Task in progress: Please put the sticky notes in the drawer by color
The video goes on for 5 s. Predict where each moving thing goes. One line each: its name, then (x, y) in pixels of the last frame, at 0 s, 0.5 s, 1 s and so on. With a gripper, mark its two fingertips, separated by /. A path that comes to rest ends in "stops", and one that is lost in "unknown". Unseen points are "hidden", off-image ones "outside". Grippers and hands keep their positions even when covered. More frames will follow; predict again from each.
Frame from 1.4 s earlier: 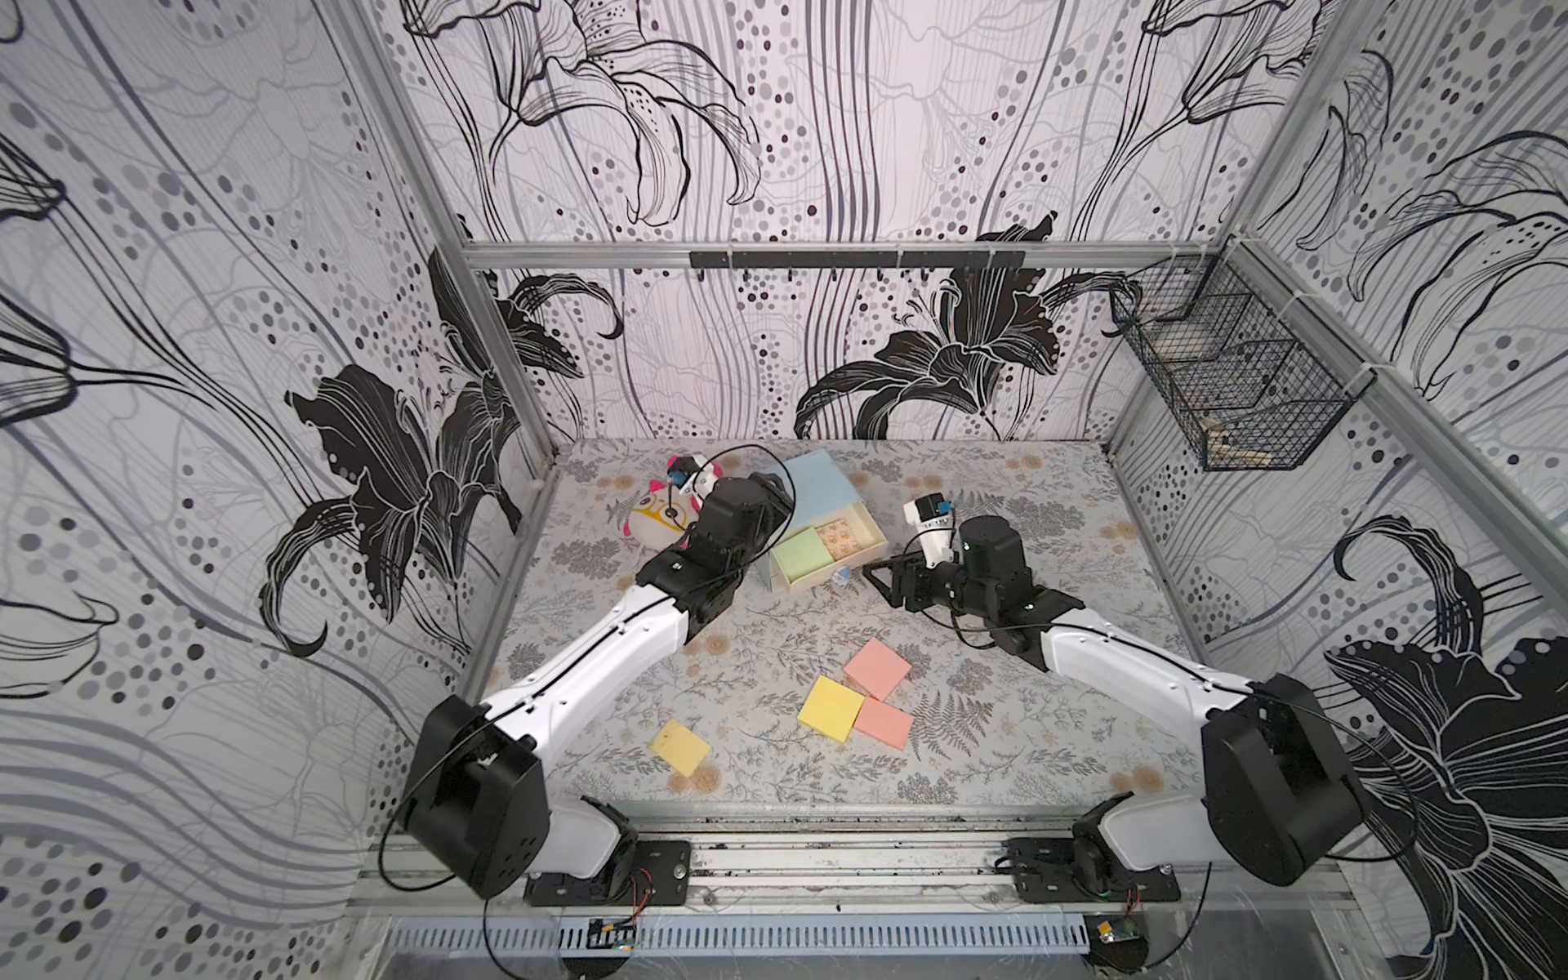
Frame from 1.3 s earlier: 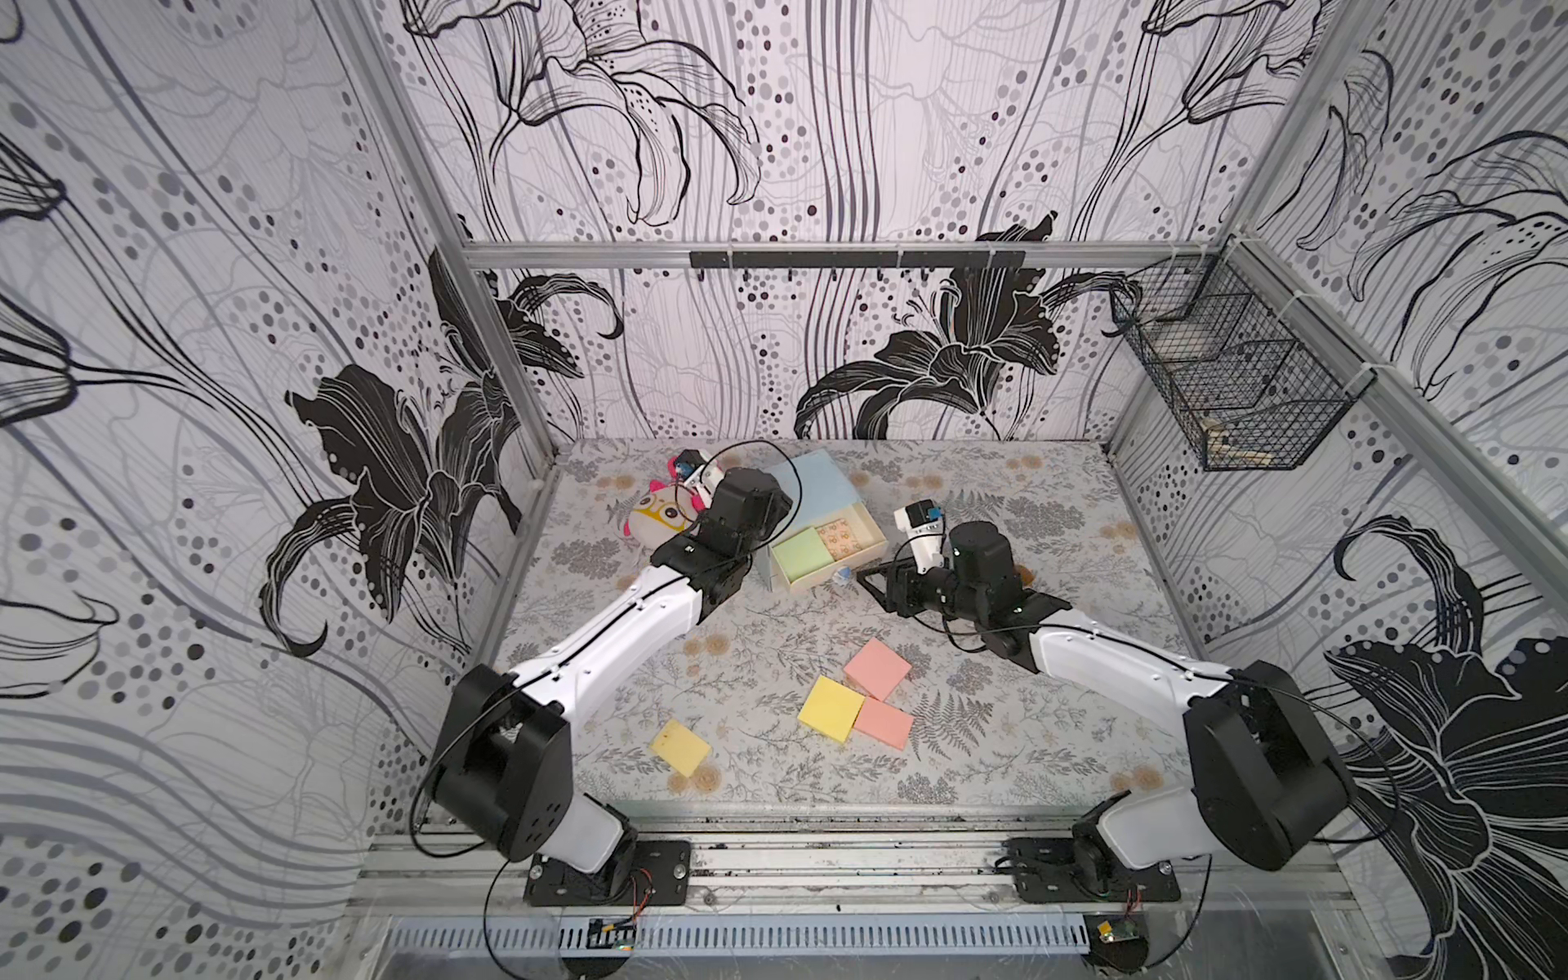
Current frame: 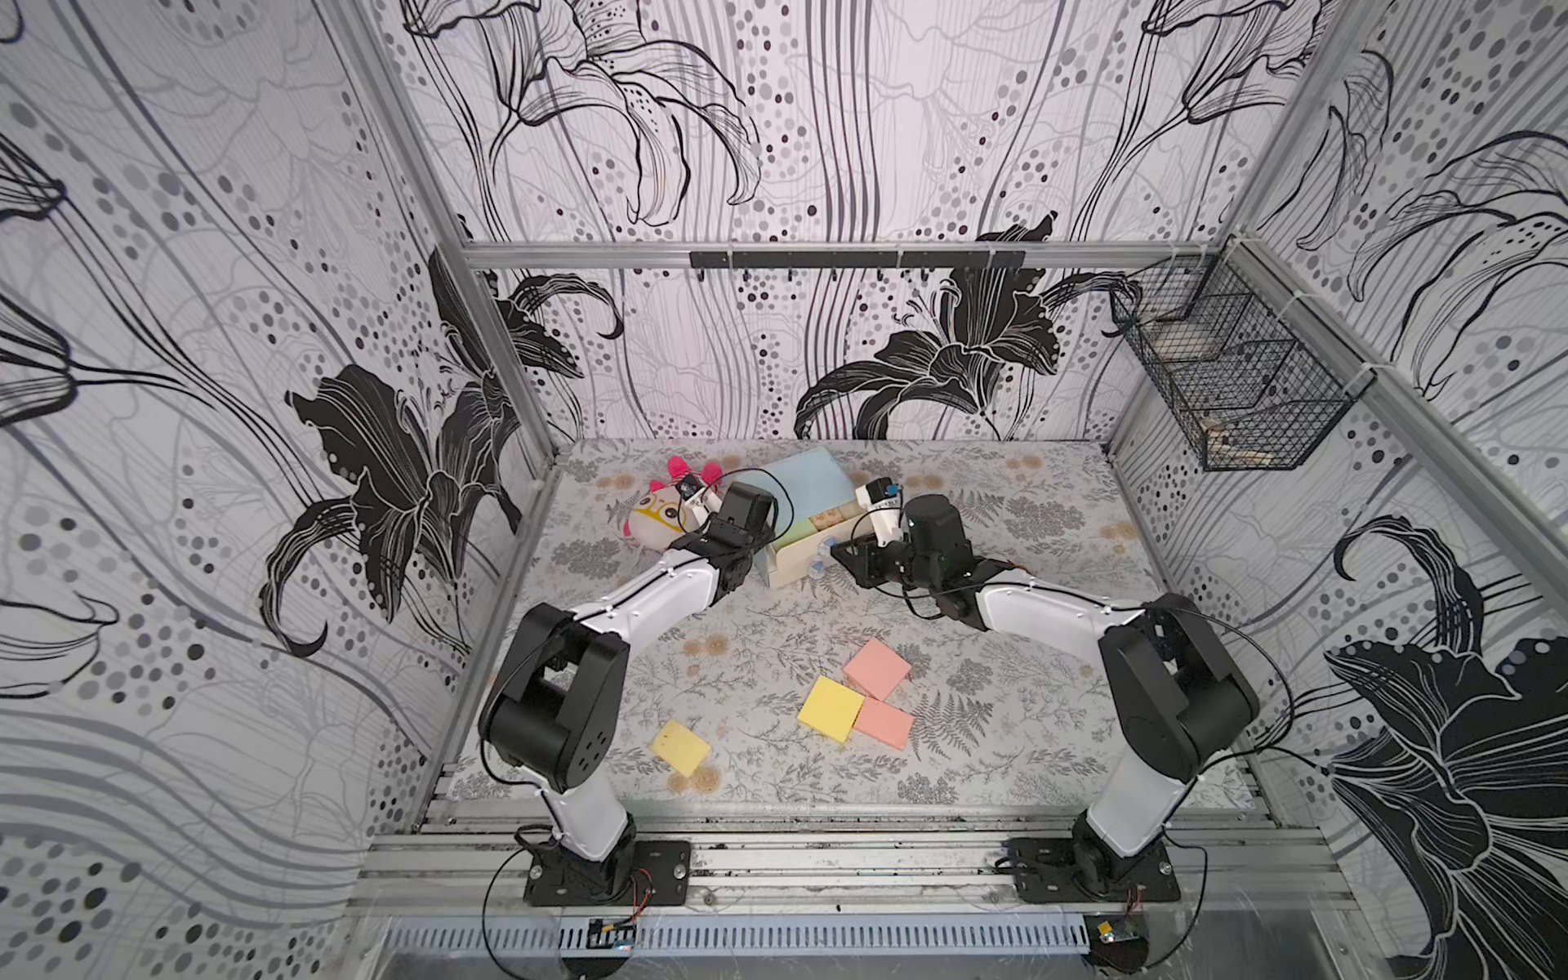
robot's left gripper: (733, 533)/(746, 523) (732, 540)/(745, 530) (715, 522)/(750, 492) (732, 512)/(752, 495) (735, 510)/(752, 495) (736, 508)/(752, 493) (735, 508)/(751, 493) (735, 508)/(751, 493) (735, 508)/(751, 493) (732, 512)/(755, 492) (688, 509)/(734, 479)
robot's right gripper: (833, 550)/(839, 548) (820, 530)/(832, 527) (825, 550)/(853, 548) (818, 549)/(842, 547) (811, 545)/(831, 544) (810, 539)/(825, 539) (814, 541)/(826, 540) (828, 560)/(840, 559) (841, 577)/(854, 577) (856, 587)/(890, 583) (863, 657)/(910, 636)

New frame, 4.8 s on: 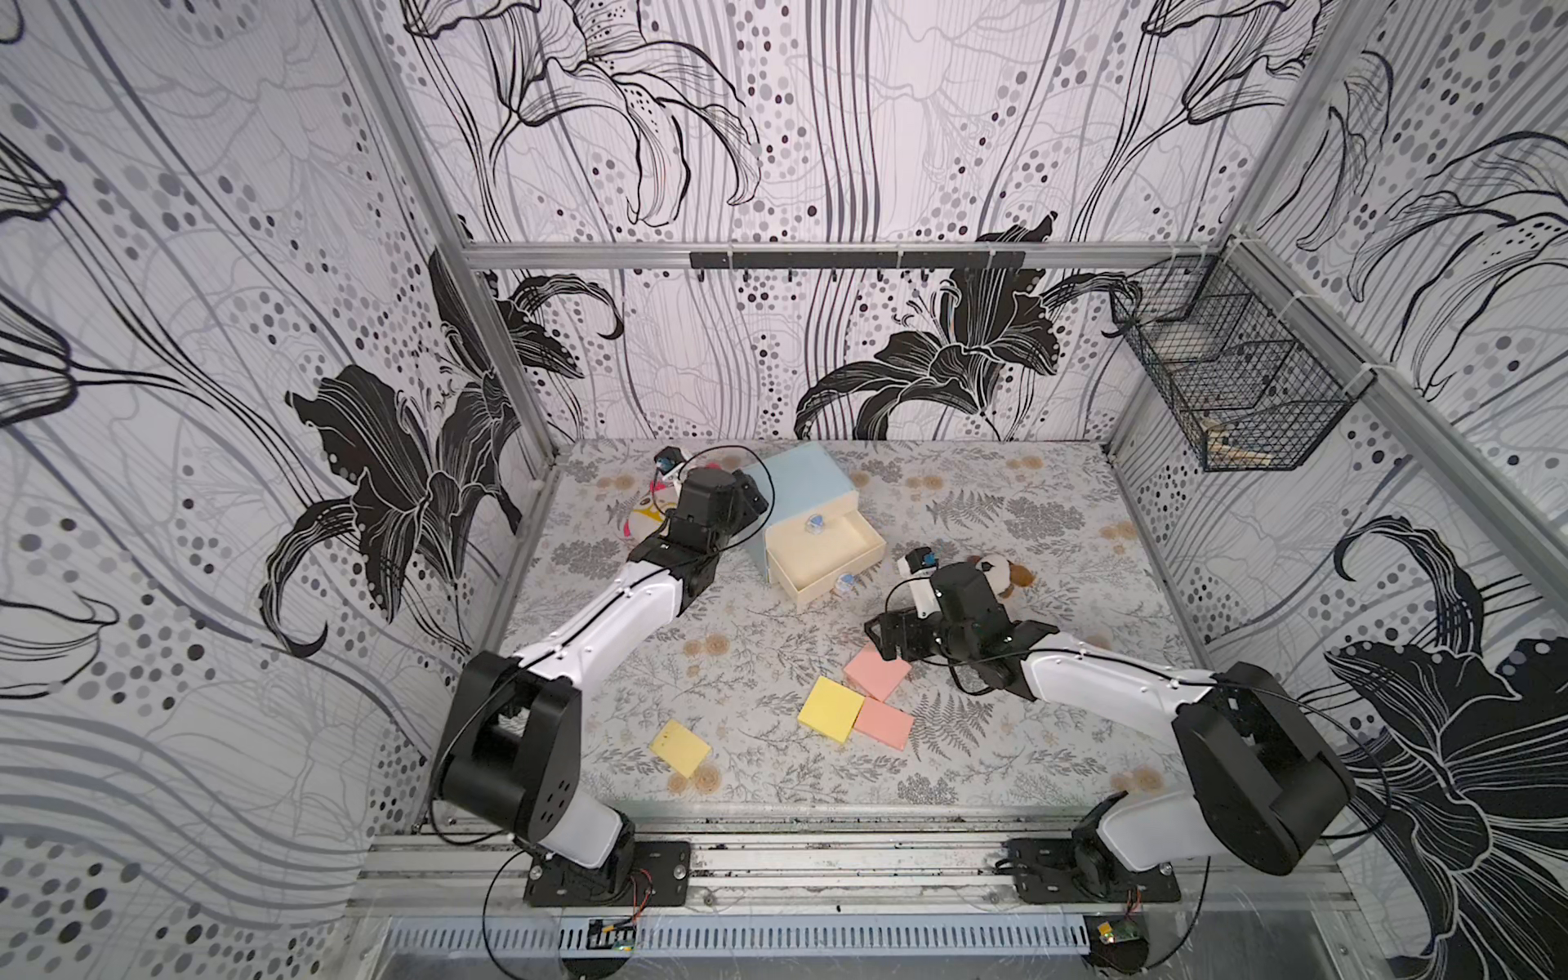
pink sticky note pad: (877, 669) (877, 669) (877, 669) (877, 669) (877, 669) (877, 634) (877, 588) (874, 577) (872, 575) (871, 574) (856, 565)
robot's left gripper: (711, 508)/(749, 480) (669, 561)/(722, 534) (667, 564)/(721, 540) (668, 565)/(721, 542) (668, 566)/(722, 543) (703, 582)/(750, 563) (812, 606)/(847, 607) (850, 590)/(872, 596) (862, 588)/(876, 591) (869, 589)/(873, 590) (856, 581)/(860, 580)
robot's right gripper: (866, 629)/(910, 618) (845, 659)/(888, 626) (847, 677)/(883, 637) (848, 674)/(877, 640) (848, 673)/(877, 640) (847, 630)/(880, 601) (863, 554)/(902, 540) (857, 549)/(893, 538) (856, 548)/(893, 537) (857, 550)/(893, 540) (867, 533)/(916, 522)

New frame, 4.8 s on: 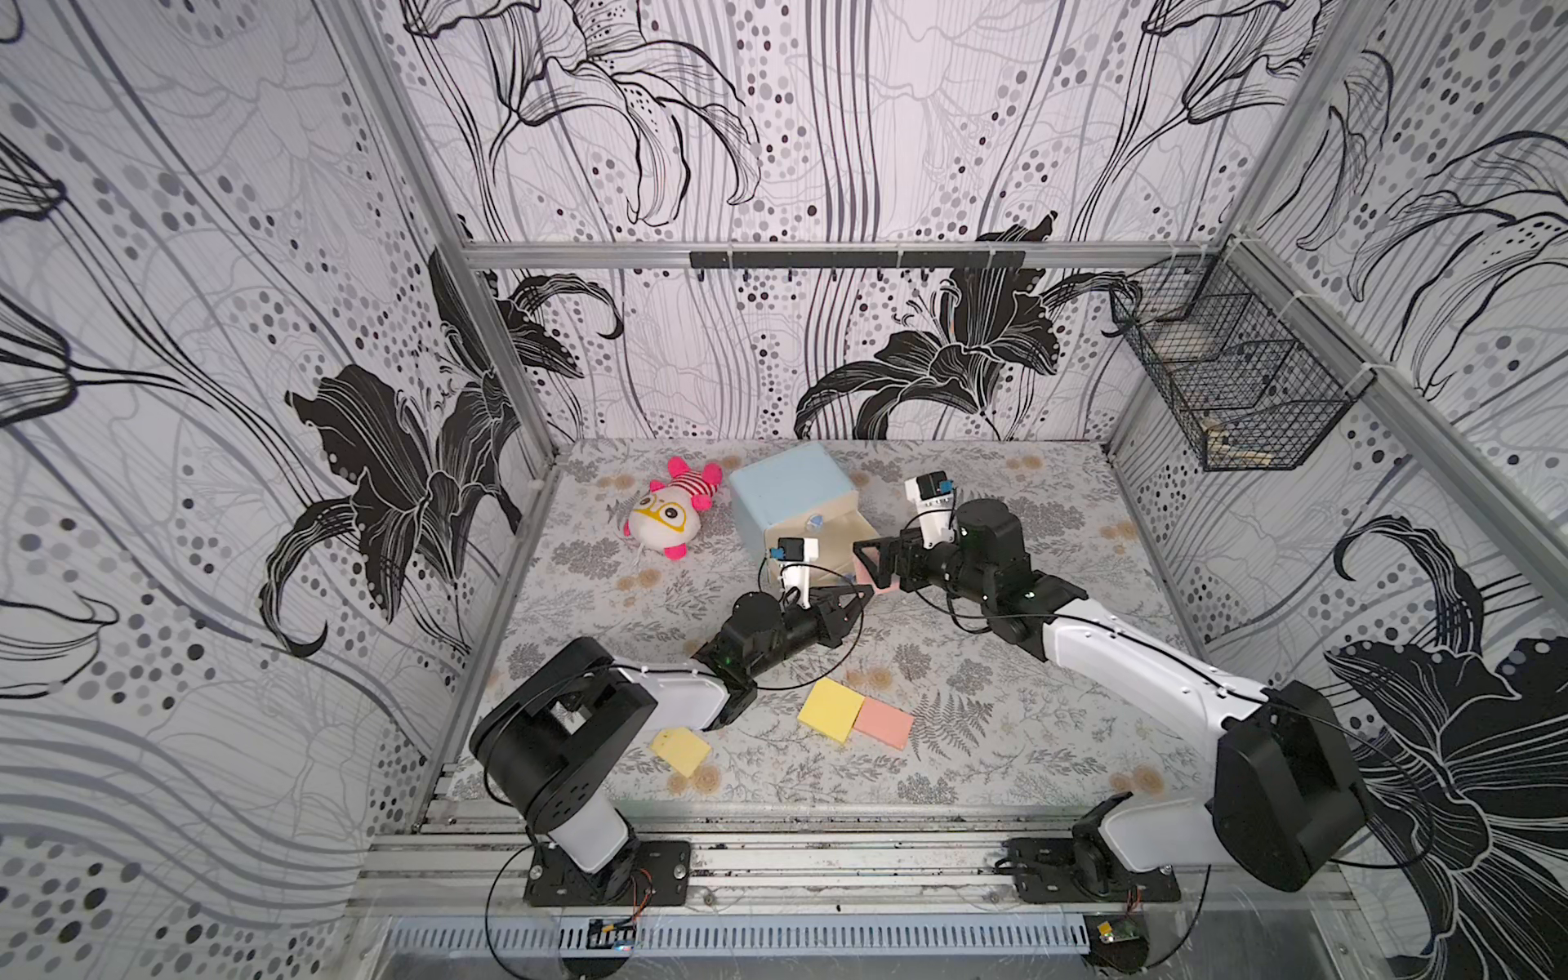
pink sticky note pad: (870, 573) (842, 562) (821, 556) (821, 561) (808, 556) stops
robot's left gripper: (865, 588)/(869, 589) (837, 581)/(840, 577) (815, 569)/(815, 564) (814, 575)/(814, 568) (799, 581)/(802, 552) (755, 575)/(775, 544) (738, 564)/(769, 538) stops
robot's right gripper: (856, 547)/(901, 535) (885, 528)/(938, 520) (888, 532)/(942, 525) (885, 537)/(939, 530) (882, 541)/(934, 533) (864, 560)/(903, 550) (816, 538)/(848, 527) (802, 541)/(824, 526) (803, 562)/(819, 546) (815, 562)/(826, 548) (805, 554)/(810, 550)

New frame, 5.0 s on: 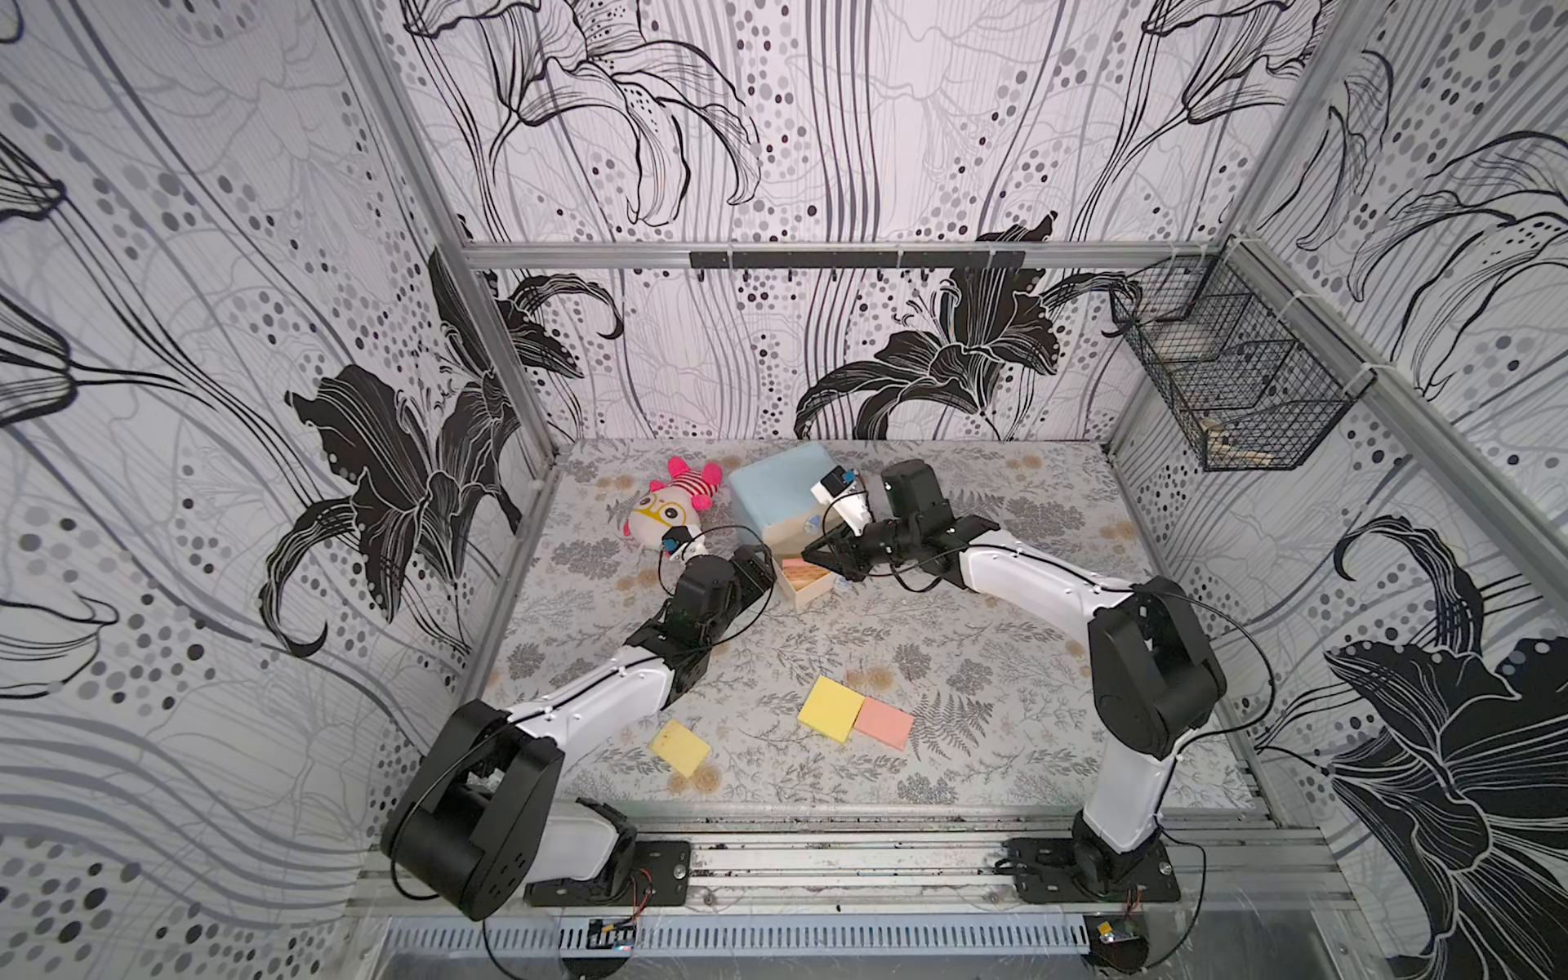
pink sticky note pad: (882, 723) (882, 723) (882, 723) (882, 723) (882, 723) (882, 723) (882, 723) (882, 723) (883, 720) (884, 686) (876, 607)
robot's left gripper: (738, 576)/(768, 550) (739, 575)/(769, 550) (741, 576)/(771, 551) (742, 576)/(772, 551) (735, 570)/(776, 546) (716, 567)/(763, 544) stops
robot's right gripper: (805, 554)/(810, 550) (807, 561)/(809, 559) (814, 577)/(818, 574) (827, 581)/(838, 572) (849, 668)/(890, 634) (858, 729)/(886, 675) (869, 742)/(886, 691) (867, 735)/(881, 697) (867, 731)/(880, 698) (869, 708)/(883, 677) (848, 586)/(868, 559)

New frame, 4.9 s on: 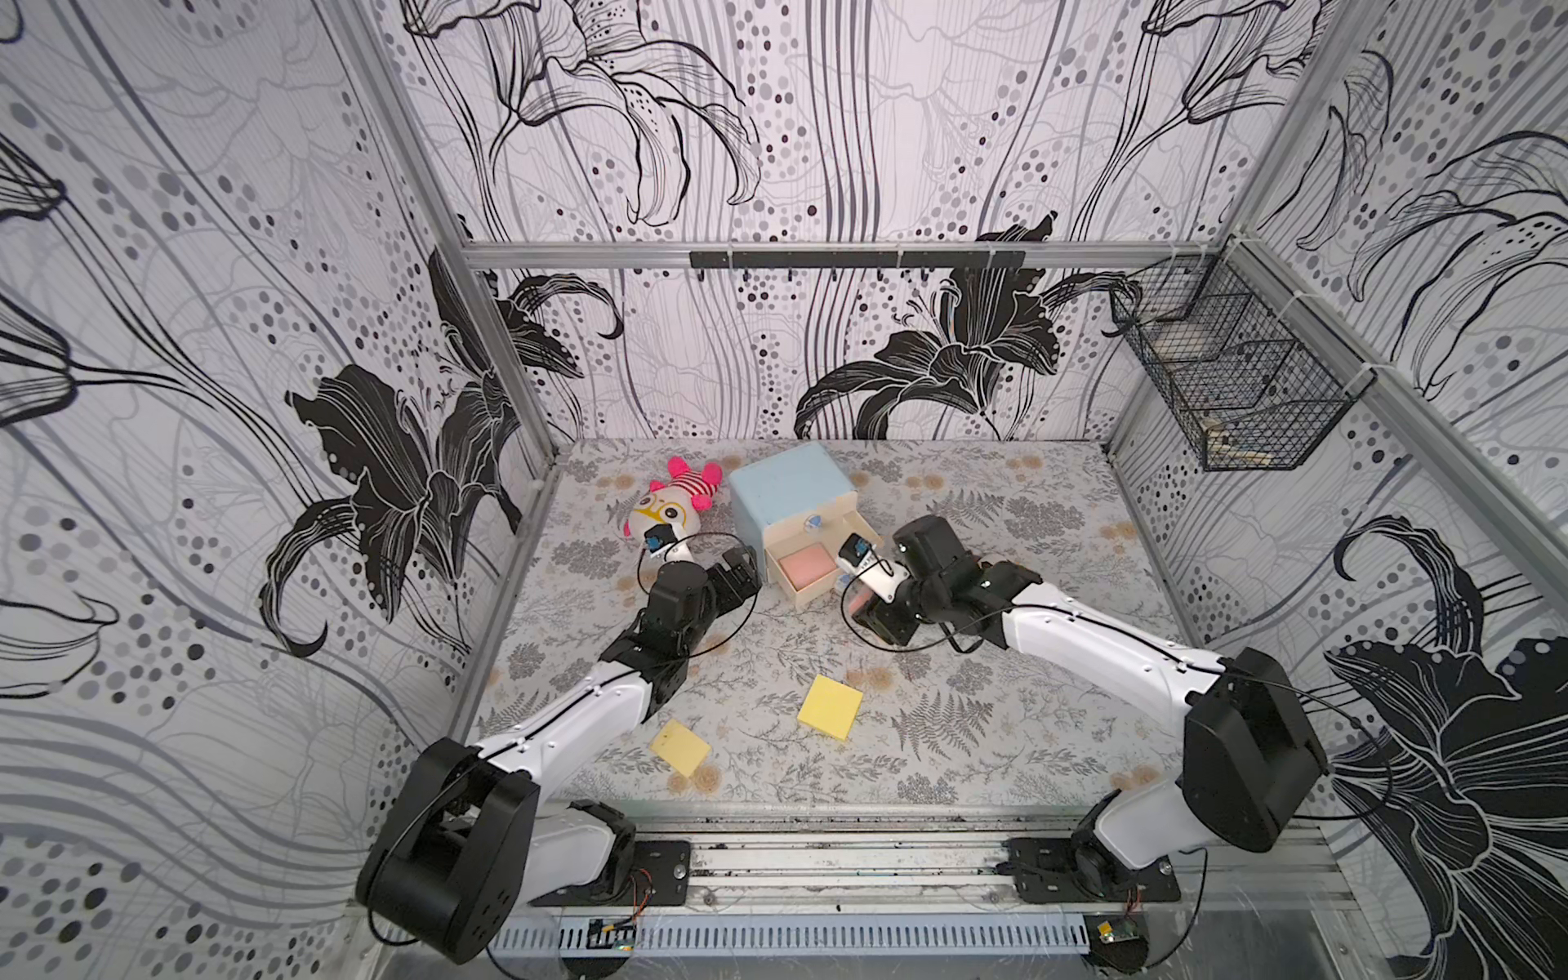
pink sticky note pad: (882, 622) (850, 544) (844, 544) (839, 548) (838, 549) (836, 543) (833, 534) hidden hidden hidden hidden
robot's left gripper: (708, 576)/(753, 552) (714, 577)/(758, 552) (718, 580)/(761, 556) (717, 568)/(762, 544) (724, 505)/(759, 478) (733, 515)/(758, 494) stops
robot's right gripper: (855, 620)/(873, 594) (831, 536)/(852, 515) (824, 529)/(850, 508) (831, 530)/(866, 504) (856, 587)/(884, 572) (844, 591)/(859, 583) (827, 560)/(838, 554) (819, 542)/(840, 535) (817, 551)/(843, 545) (810, 555)/(831, 552) (812, 554)/(825, 552)

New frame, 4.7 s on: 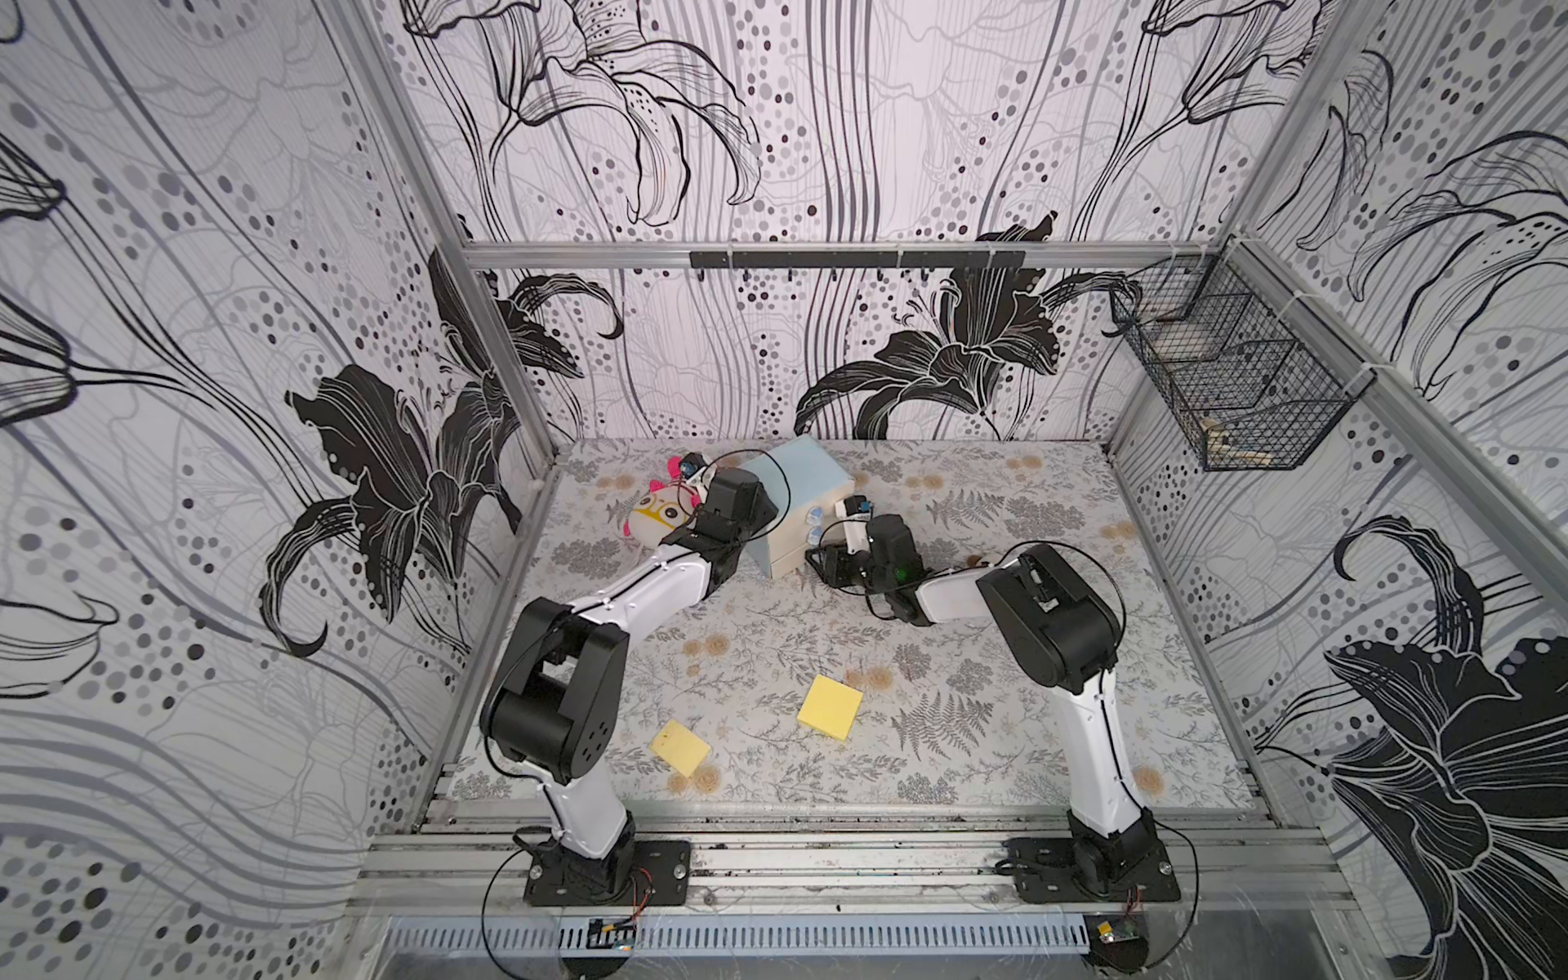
yellow sticky note pad: (831, 708) (831, 708) (831, 708) (831, 708) (831, 708) (831, 708) (830, 708) (828, 708) (830, 708) (836, 700) (852, 669)
robot's left gripper: (741, 509)/(762, 492) (741, 509)/(763, 492) (741, 509)/(763, 492) (740, 510)/(764, 491) (718, 509)/(765, 478) (673, 589)/(720, 555) (670, 595)/(716, 560) (673, 596)/(719, 562) (673, 596)/(719, 562) (679, 597)/(725, 564) (748, 651)/(781, 630)
robot's right gripper: (810, 552)/(825, 551) (818, 563)/(832, 561) (842, 593)/(856, 591) (846, 600)/(880, 593) (832, 665)/(872, 633) (796, 709)/(820, 654) (812, 729)/(832, 674) (814, 726)/(832, 679) (814, 726)/(832, 680) (821, 721)/(838, 679) (834, 680)/(853, 645)

